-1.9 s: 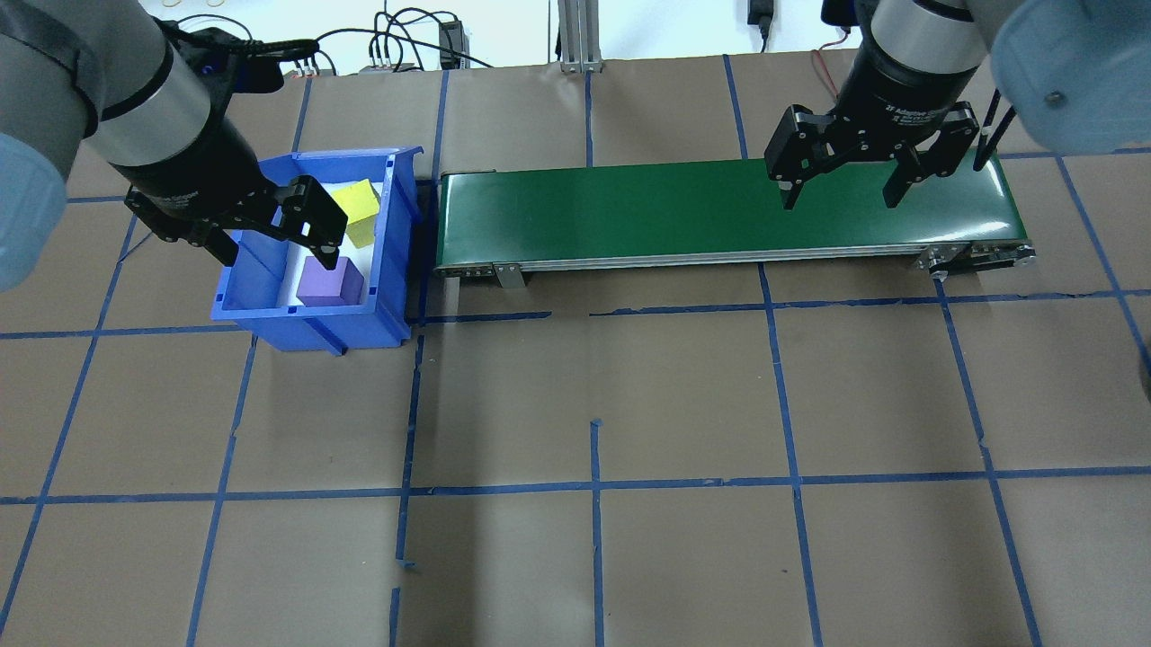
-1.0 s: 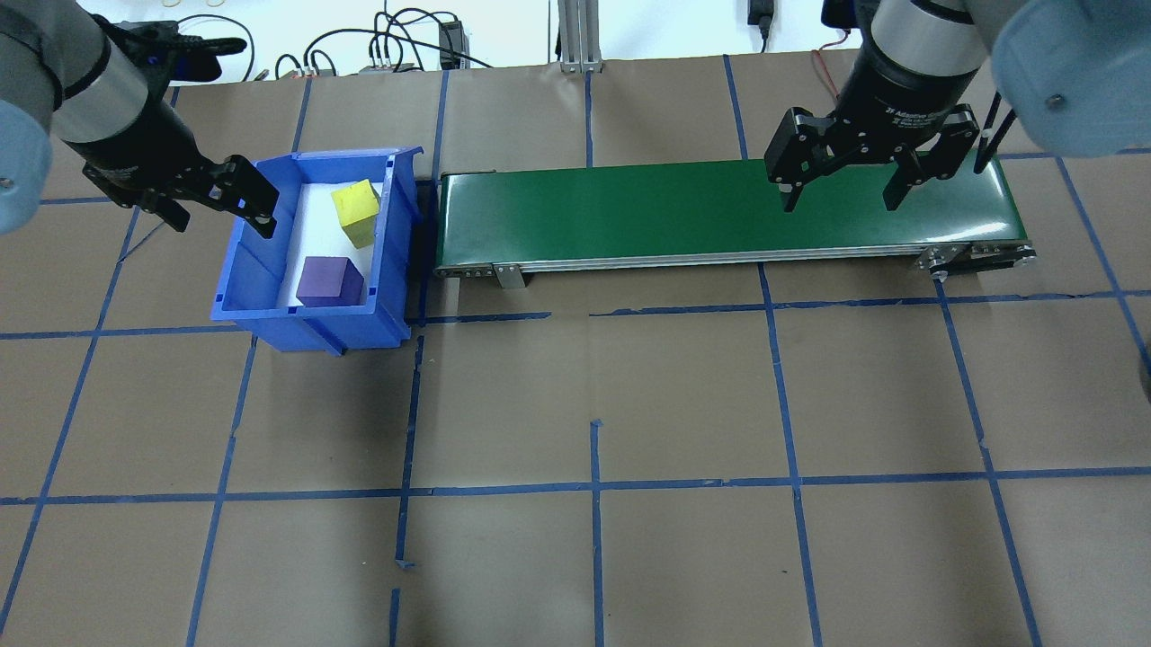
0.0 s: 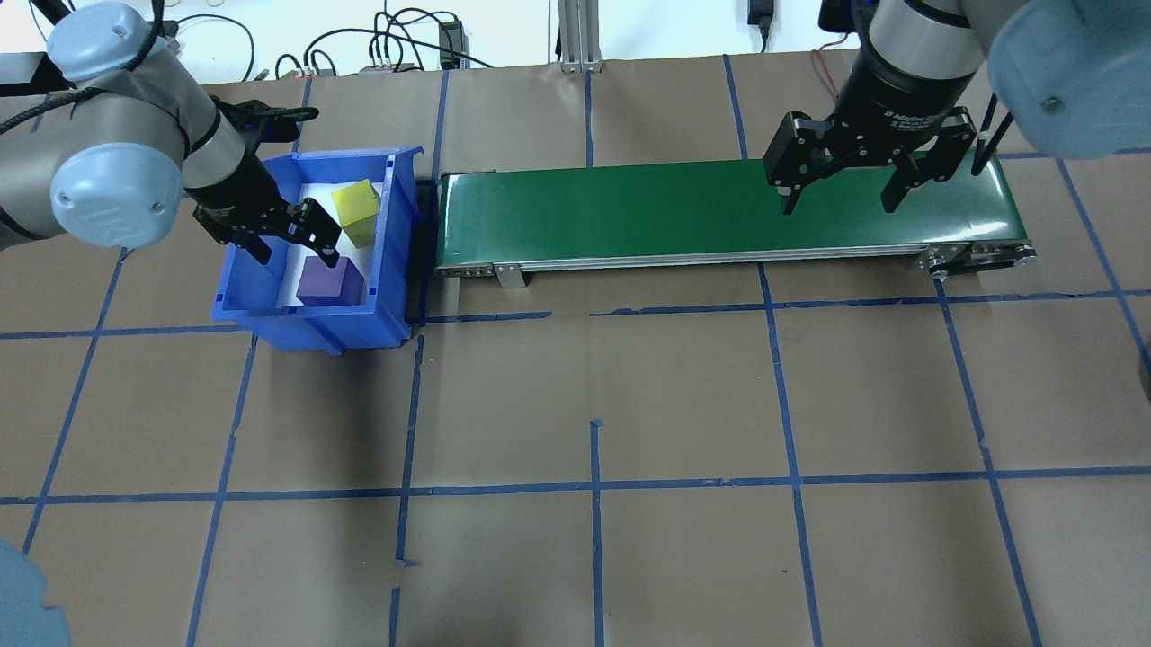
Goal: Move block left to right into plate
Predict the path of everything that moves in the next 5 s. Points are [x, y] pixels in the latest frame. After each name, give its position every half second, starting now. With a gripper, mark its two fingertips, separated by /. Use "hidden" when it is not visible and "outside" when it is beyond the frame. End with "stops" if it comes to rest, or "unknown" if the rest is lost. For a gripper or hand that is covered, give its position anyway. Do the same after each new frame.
purple block: [329, 286] [329, 285] [324, 278] [286, 203] [338, 177] [427, 189] [484, 204] [509, 202] [535, 201] [561, 200] [586, 199]
robot's left gripper: [269, 258]/[333, 262] [298, 283]/[354, 286] [313, 277]/[346, 280] [255, 189]/[295, 196] [321, 167]/[364, 170] [417, 182]/[466, 183] [431, 189]/[496, 189] [349, 166]/[417, 172] [263, 177]/[326, 193] [277, 189]/[325, 222] [308, 189]/[347, 225]
robot's right gripper: [786, 208]/[881, 206] [786, 208]/[880, 207] [785, 209]/[880, 207] [784, 213]/[879, 211] [785, 212]/[879, 211] [786, 213]/[881, 211] [786, 213]/[880, 212] [787, 213]/[881, 212] [792, 208]/[887, 208] [833, 189]/[926, 200] [905, 176]/[994, 193]

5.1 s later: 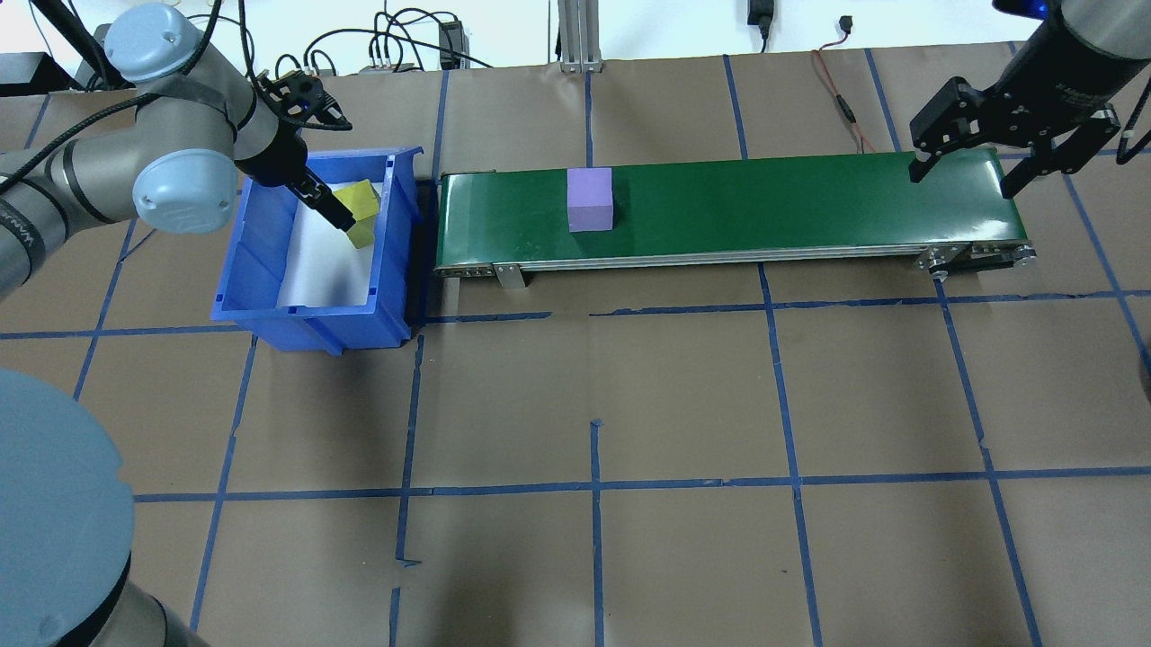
purple block: [590, 199] [614, 198] [637, 198] [663, 196] [687, 195] [713, 194] [736, 192] [762, 190] [787, 190] [813, 188] [837, 187]
yellow block: [358, 212] [358, 212] [358, 212] [358, 208] [358, 206] [358, 205] [360, 205] [357, 201] [343, 164] [385, 149] [448, 174]
robot's left gripper: [310, 188]/[348, 225] [314, 186]/[352, 223] [319, 192]/[356, 228] [323, 193]/[360, 229] [325, 184]/[362, 221] [327, 184]/[361, 224] [342, 190]/[373, 230] [357, 207]/[370, 225] [326, 159]/[344, 178] [380, 148]/[403, 165] [437, 174]/[460, 189]
robot's right gripper: [912, 177]/[998, 193] [886, 183]/[957, 191] [858, 163]/[919, 167] [837, 159]/[892, 164] [834, 158]/[888, 163] [830, 155]/[883, 161] [821, 139]/[873, 161] [812, 141]/[862, 170] [810, 145]/[860, 174] [809, 151]/[859, 179] [813, 170]/[865, 195]

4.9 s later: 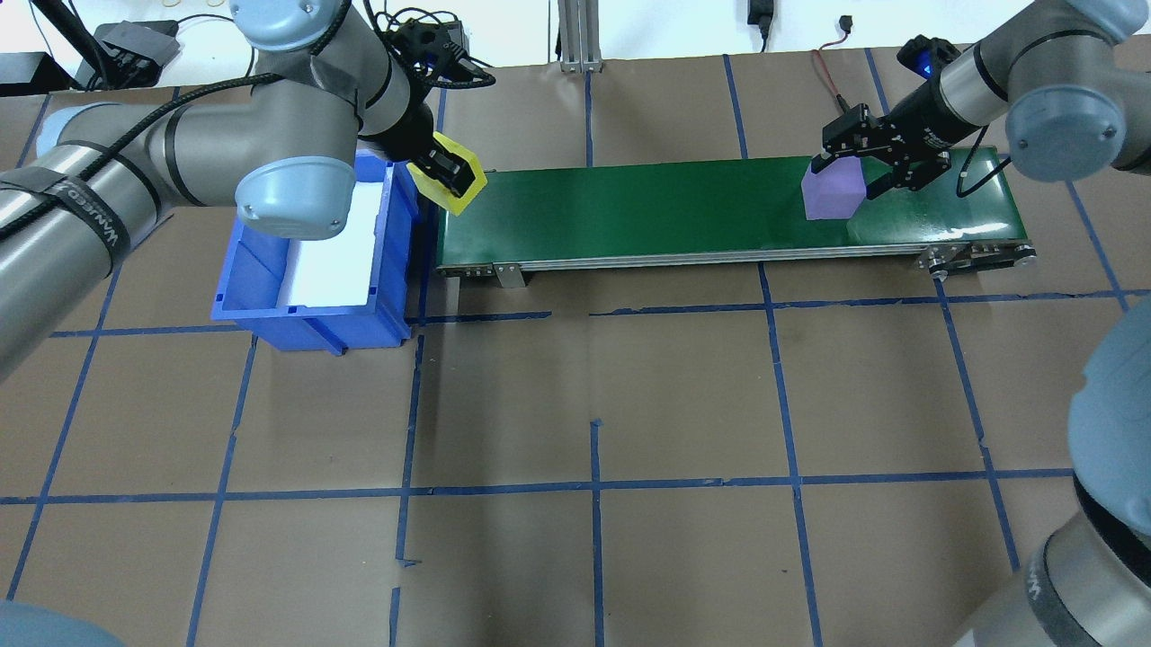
purple block: [834, 187] [857, 187] [892, 191] [1057, 216] hidden hidden hidden hidden hidden hidden hidden
yellow block: [446, 173] [466, 183] [489, 201] [513, 200] [537, 199] [563, 198] [589, 197] [614, 196] [639, 195] [665, 194] [688, 192]
robot's left gripper: [434, 172]/[457, 187] [435, 165]/[485, 200] [419, 162]/[472, 198] [311, 165]/[379, 210] [221, 204]/[298, 243] [224, 216]/[301, 251] [232, 222]/[314, 242] [215, 235]/[308, 239] [218, 238]/[309, 244] [229, 235]/[314, 248] [254, 232]/[337, 240]
robot's right gripper: [813, 169]/[864, 194] [824, 179]/[867, 196] [860, 191]/[882, 196] [1012, 207]/[1036, 209] outside outside outside [1139, 260]/outside [985, 184]/[1041, 214] [928, 162]/[975, 197] [896, 154]/[944, 186]

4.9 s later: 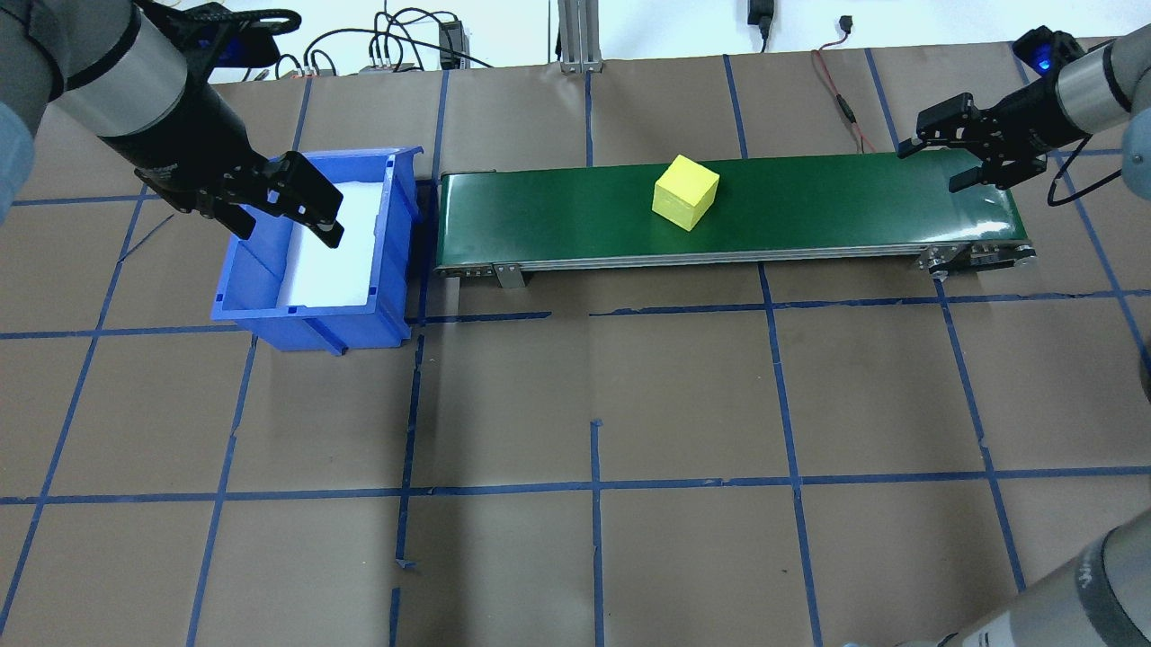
yellow block: [685, 192] [711, 191] [734, 190] [760, 189] [788, 189] [812, 187] [836, 186] [851, 183] [868, 183] [886, 187] [932, 193]
robot's left gripper: [252, 232]/[335, 241] [258, 232]/[340, 240] [260, 234]/[342, 243] [263, 235]/[344, 244] [266, 236]/[347, 244] [267, 236]/[348, 245] [266, 236]/[347, 245] [262, 235]/[344, 244] [242, 237]/[329, 241] [223, 244]/[317, 238] [224, 245]/[318, 238]
robot's right gripper: [899, 154]/[947, 186] [887, 153]/[935, 184] [882, 150]/[931, 179] [866, 152]/[915, 178] [845, 149]/[894, 177] [838, 148]/[886, 178] [835, 149]/[882, 181] [834, 148]/[881, 179] [840, 162]/[889, 191] [865, 179]/[878, 185] [905, 186]/[916, 189]

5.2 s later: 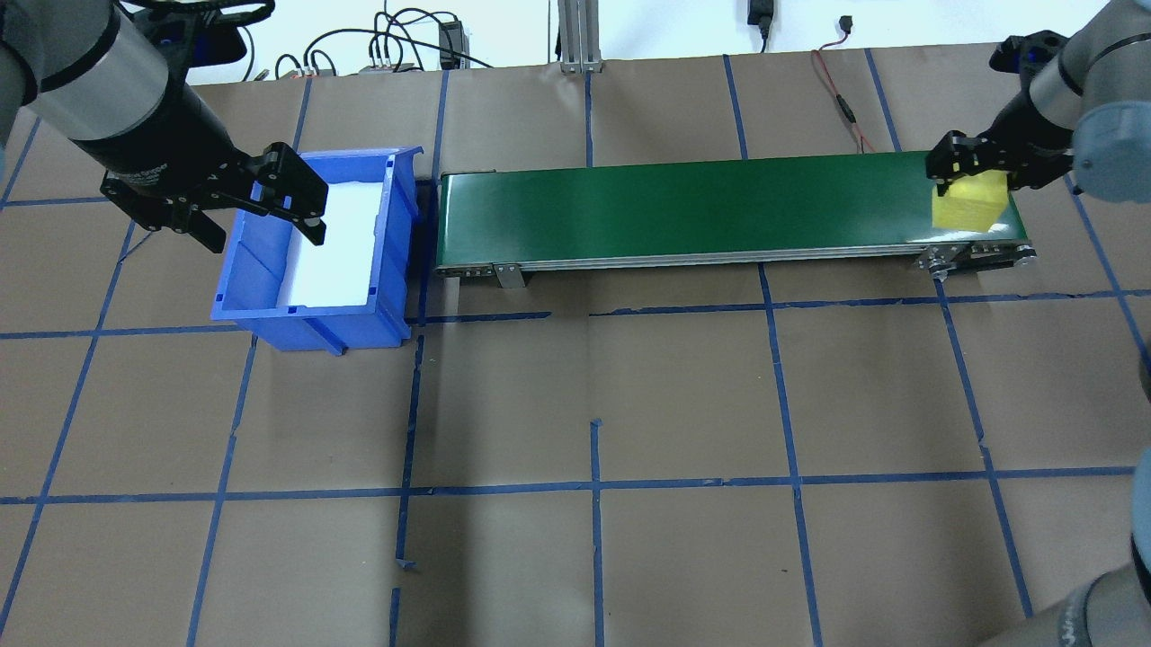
yellow block: [969, 198] [1106, 291] hidden hidden hidden hidden hidden hidden hidden hidden hidden
robot's right gripper: [953, 198]/[966, 199] [1122, 319]/[1138, 318] outside outside outside outside [1052, 314]/[1139, 323] [848, 248]/[942, 239] [787, 235]/[887, 227] [783, 211]/[885, 205] [789, 221]/[892, 215]

